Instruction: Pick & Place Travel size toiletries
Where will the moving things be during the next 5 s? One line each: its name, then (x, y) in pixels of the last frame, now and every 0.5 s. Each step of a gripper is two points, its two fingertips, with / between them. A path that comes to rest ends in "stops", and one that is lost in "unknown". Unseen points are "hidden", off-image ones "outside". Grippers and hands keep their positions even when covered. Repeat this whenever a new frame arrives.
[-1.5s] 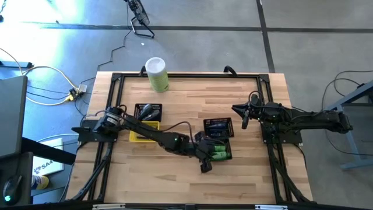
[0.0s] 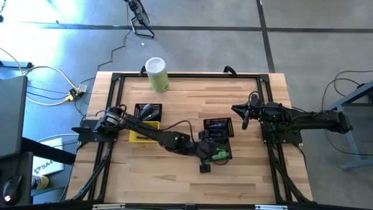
robot's left gripper: (219, 152)/(219, 152) (211, 153)/(211, 153) (196, 145)/(196, 146) (173, 134)/(173, 134) (159, 135)/(159, 135) (149, 131)/(149, 132) (145, 133)/(145, 133) (142, 134)/(141, 135) (144, 139)/(144, 139) stops

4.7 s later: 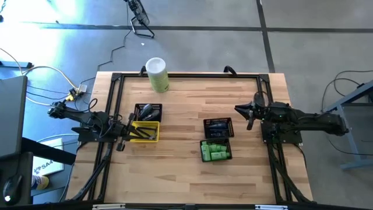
robot's right gripper: (234, 108)/(235, 106) (239, 107)/(240, 106) (240, 109)/(240, 108) (235, 117)/(235, 115) (233, 119)/(233, 117) stops

